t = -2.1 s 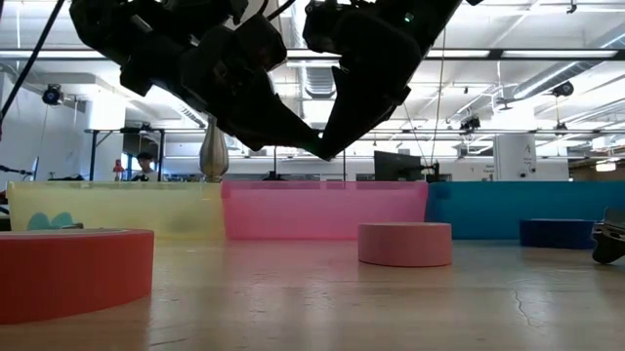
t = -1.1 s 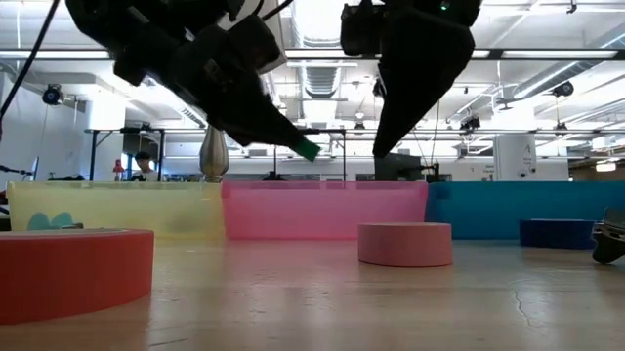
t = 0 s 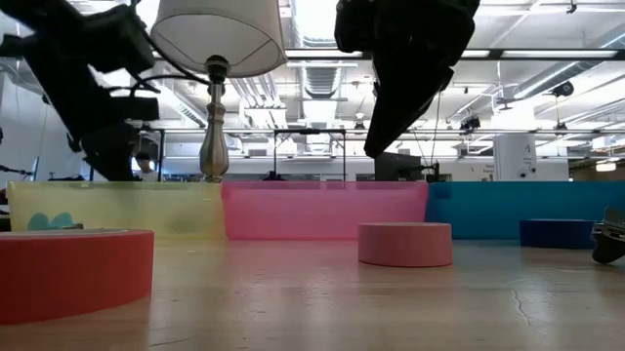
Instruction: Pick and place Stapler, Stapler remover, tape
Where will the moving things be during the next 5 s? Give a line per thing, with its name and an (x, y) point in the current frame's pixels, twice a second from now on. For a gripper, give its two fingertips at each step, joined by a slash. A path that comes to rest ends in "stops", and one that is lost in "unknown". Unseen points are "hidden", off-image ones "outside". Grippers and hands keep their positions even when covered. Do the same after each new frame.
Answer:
teal staple remover: (55, 232) (55, 232) (55, 232) (55, 232) (55, 232) (52, 232) (73, 214) (137, 168) (243, 122) (277, 134) hidden
robot's left gripper: (132, 190)/(134, 191) (132, 199)/(134, 202) (165, 159)/(169, 161) (163, 107)/(150, 92) (88, 182)/(58, 175) (74, 232)/(53, 237) (77, 245)/(64, 251) (159, 179)/(157, 179) (270, 109)/(271, 110) (283, 130)/(286, 130) (300, 181)/(302, 182)
robot's right gripper: (372, 151)/(372, 154) (366, 148)/(367, 151) (358, 144)/(358, 147) (336, 131)/(338, 136) (337, 131)/(337, 135) (320, 124)/(318, 126) (319, 125)/(318, 127) (317, 124)/(318, 127) (386, 154)/(385, 156) (449, 177)/(449, 178) (464, 155)/(464, 158)

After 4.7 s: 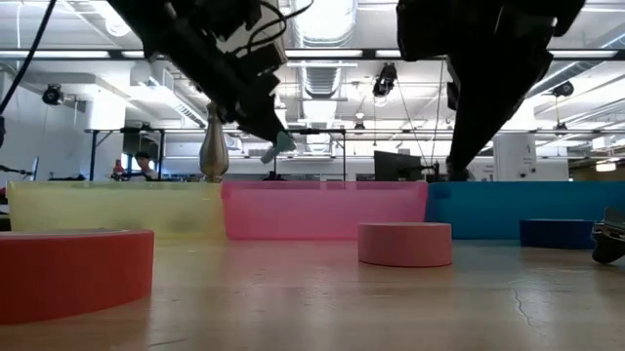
black staple remover: (612, 237) (612, 237) (612, 237) (612, 237) (612, 237) (616, 239) (619, 241) stops
robot's left gripper: (287, 144)/(290, 144) (303, 204)/(306, 206) (313, 190)/(320, 194) (310, 149)/(317, 151) (287, 109)/(292, 107) (287, 128)/(292, 128) (288, 132)/(293, 132) (288, 132)/(293, 132) (287, 132)/(293, 132) (285, 134)/(291, 133) (283, 136)/(289, 134)
robot's right gripper: (457, 164)/(457, 166) (467, 161)/(467, 164) (472, 166)/(471, 168) (509, 138)/(508, 143) (605, 174)/(606, 175) (615, 187)/(614, 189) outside outside outside outside outside

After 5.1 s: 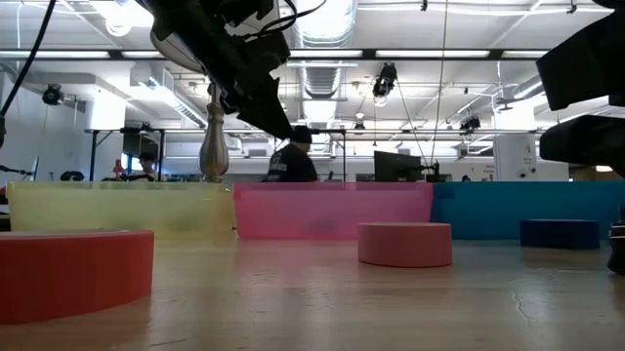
black staple remover: (622, 244) (568, 200) (404, 152) (351, 145) hidden hidden hidden hidden hidden hidden hidden
robot's left gripper: (283, 136)/(289, 134) (284, 136)/(290, 134) (282, 109)/(286, 104) (270, 96)/(272, 87) (266, 79)/(267, 68) (265, 80)/(265, 67) (270, 60)/(262, 51) (272, 10)/outside (281, 19)/(260, 11) (284, 22)/(266, 13) (278, 37)/(259, 29)
robot's right gripper: outside outside/(623, 236) (425, 171)/(423, 169) (364, 162)/(367, 160) (375, 211)/(378, 209) (371, 214)/(375, 211) (398, 164)/(403, 163) (513, 125)/(518, 130) outside outside outside

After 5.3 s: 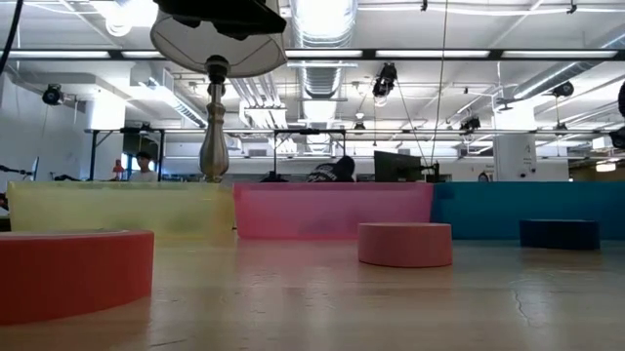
teal staple remover: hidden (621, 214) (405, 99) (371, 139) hidden hidden hidden hidden hidden hidden hidden
robot's left gripper: (284, 28)/(266, 19) (284, 28)/(267, 19) (284, 29)/(267, 17) (282, 34)/(267, 19) (269, 82)/(261, 70) stops
robot's right gripper: outside outside (402, 109)/(406, 115) (362, 138)/(367, 138) (369, 211)/(372, 209) (370, 214)/(373, 210) (363, 189)/(369, 186) (450, 142)/(453, 143) (582, 187)/(577, 183) (568, 226)/(567, 219) (561, 232)/(559, 224)

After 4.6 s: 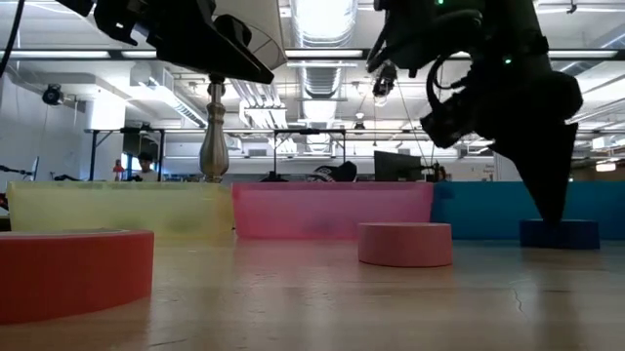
dark blue tape roll: (559, 234) (562, 234) (564, 234) (564, 234) (544, 223) (505, 202) (486, 194) (467, 185) hidden hidden hidden
robot's right gripper: (553, 220)/(552, 215) (559, 232)/(557, 224) (562, 222)/(561, 213) (573, 254)/(575, 243) (541, 234)/(542, 231) (478, 159)/(478, 160) (465, 125)/(466, 123) (466, 171)/(467, 169) (454, 211)/(455, 210) (452, 219)/(453, 215) (446, 177)/(450, 174)

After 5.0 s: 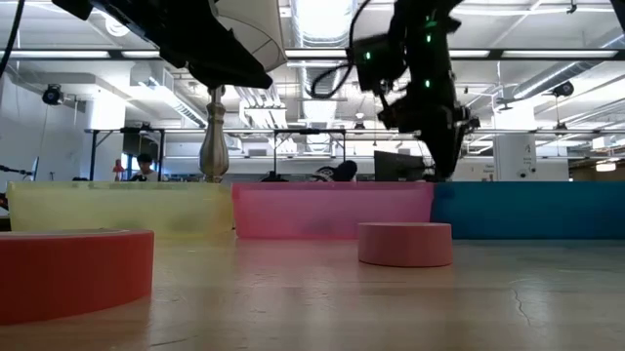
pink tape roll: (405, 245) (405, 245) (405, 245) (404, 245) (403, 245) (402, 246) (402, 246) (402, 246) (402, 246) (404, 234) (411, 216)
robot's right gripper: (446, 177)/(450, 174) (445, 138)/(451, 138) (404, 122)/(415, 136) (410, 163)/(422, 178) (423, 200)/(435, 213) (401, 195)/(410, 205) (411, 206)/(420, 213) (413, 221)/(421, 227) (414, 227)/(423, 233) (406, 228)/(415, 233) (410, 233)/(411, 234)

